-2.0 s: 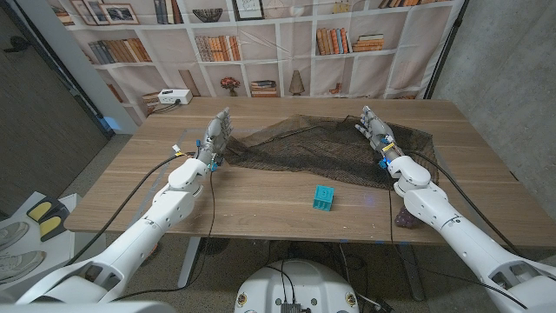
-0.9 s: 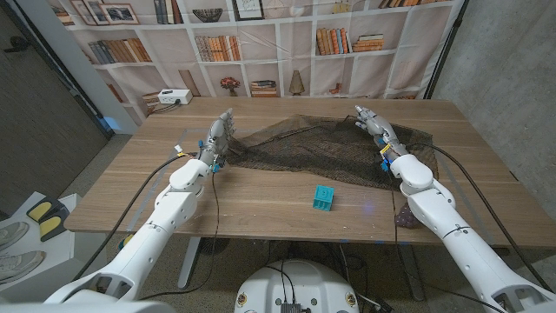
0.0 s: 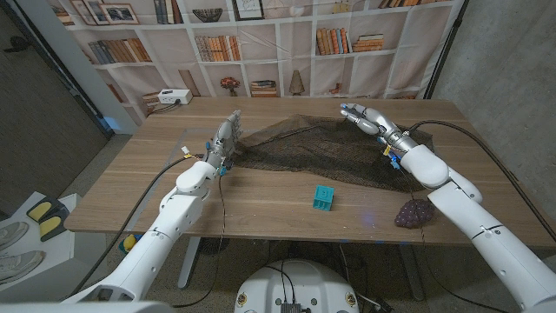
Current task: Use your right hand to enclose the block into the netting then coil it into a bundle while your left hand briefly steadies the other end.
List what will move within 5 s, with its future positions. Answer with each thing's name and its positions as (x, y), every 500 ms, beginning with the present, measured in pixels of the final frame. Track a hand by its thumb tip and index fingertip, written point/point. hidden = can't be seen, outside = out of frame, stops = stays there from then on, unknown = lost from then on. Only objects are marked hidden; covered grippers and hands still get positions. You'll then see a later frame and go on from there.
left robot hand: (242, 132)/(239, 110) (244, 136)/(242, 114) (246, 138)/(243, 117) (247, 140)/(243, 120) (246, 141)/(242, 121) (248, 140)/(244, 120) (250, 141)/(247, 119) (252, 141)/(249, 119) (254, 141)/(251, 119) stops
right robot hand: (346, 116)/(341, 105) (331, 113)/(329, 103) (319, 119)/(314, 104) (305, 130)/(297, 112) (301, 148)/(289, 128) (304, 167)/(291, 137) (309, 180)/(295, 150) (314, 191)/(300, 161) (320, 198)/(307, 169) (325, 206)/(314, 176) (327, 207)/(318, 179)

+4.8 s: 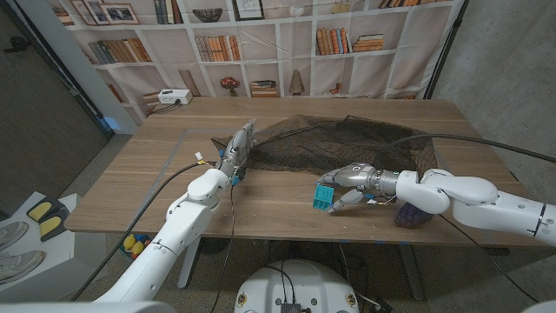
teal toy block: (323, 197) (321, 190) (318, 182) (315, 173) (311, 157) (307, 141) (309, 132) (314, 124) (319, 122) (325, 128) (331, 134)
left robot hand: (256, 141)/(255, 119) (256, 141)/(254, 119) (256, 141)/(254, 120) (255, 141)/(253, 119) (254, 137)/(252, 116) (252, 134)/(250, 113) (250, 132)/(248, 111) (247, 132)/(245, 110) stops
right robot hand: (328, 210)/(318, 181) (325, 203)/(319, 176) (322, 196)/(320, 171) (318, 186)/(321, 164) (313, 170)/(318, 148) (308, 154)/(315, 133) (309, 145)/(318, 124) (313, 136)/(322, 116) (317, 134)/(327, 115) (323, 140)/(331, 121) (330, 144)/(337, 126)

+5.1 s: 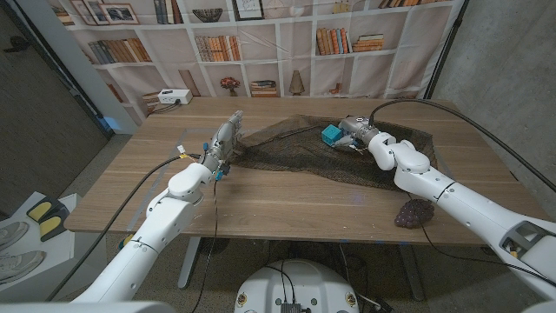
right robot hand: (331, 145)/(339, 127) (334, 148)/(342, 130) (335, 146)/(342, 129) (336, 145)/(342, 128) (335, 141)/(340, 124) (322, 129)/(327, 110) (301, 129)/(301, 108) (284, 133)/(282, 112) (279, 139)/(275, 119) (274, 145)/(268, 126) (279, 152)/(273, 135)

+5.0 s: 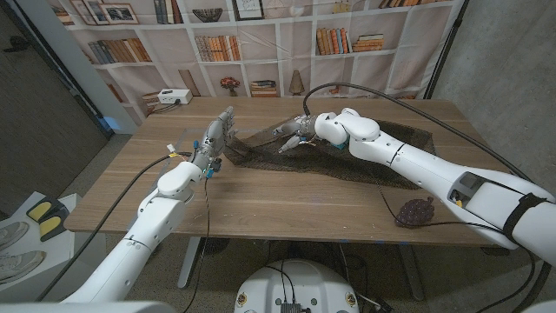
black mesh netting: (336, 150) (336, 150) (337, 150) (342, 150) (348, 150) (355, 148) (363, 146) (368, 144) (372, 143) (376, 144) (380, 145)
right robot hand: (279, 152)/(273, 135) (284, 156)/(275, 139) (288, 155)/(280, 142) (290, 151)/(285, 143) (291, 145)/(288, 138) (302, 130)/(301, 125) (315, 114)/(317, 109) (334, 108)/(338, 104) (353, 109)/(357, 107) (371, 115)/(375, 113) (380, 117)/(385, 113)

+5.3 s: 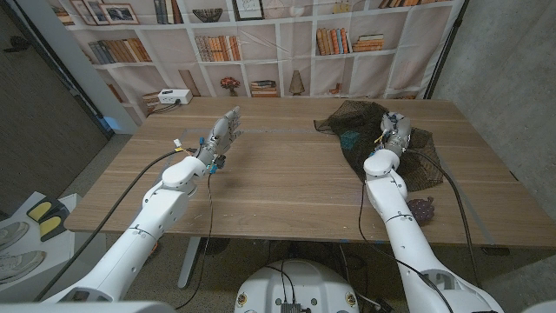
teal toy block: (349, 140) (357, 143) (362, 143) (362, 143) (362, 143) hidden hidden (362, 143) hidden hidden (362, 143)
black mesh netting: (382, 145) (387, 145) (390, 146) (391, 147) stops
right robot hand: (384, 117)/(390, 113) (387, 116)/(400, 106) (386, 118)/(406, 103) (385, 118)/(409, 102) (387, 115)/(408, 101) (390, 116)/(408, 106) (393, 125)/(409, 118) (397, 133)/(413, 127) (409, 119)/(428, 109) (423, 101)/(443, 86) (427, 109)/(448, 100)

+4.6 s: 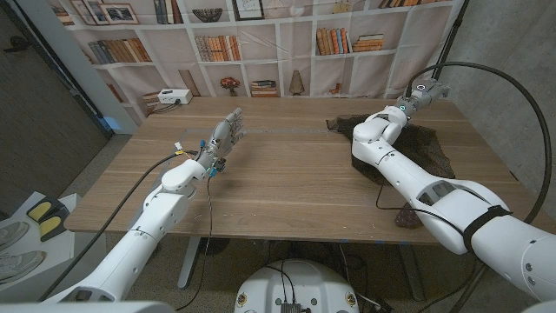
right robot hand: (424, 101)/(443, 86) (428, 111)/(449, 103) (428, 120)/(449, 115) (424, 129)/(444, 125) (420, 135)/(437, 133) (417, 138)/(430, 137) (418, 140)/(427, 140) (422, 142)/(429, 141) (422, 139)/(430, 136) (413, 126)/(421, 122) (394, 107)/(400, 101)

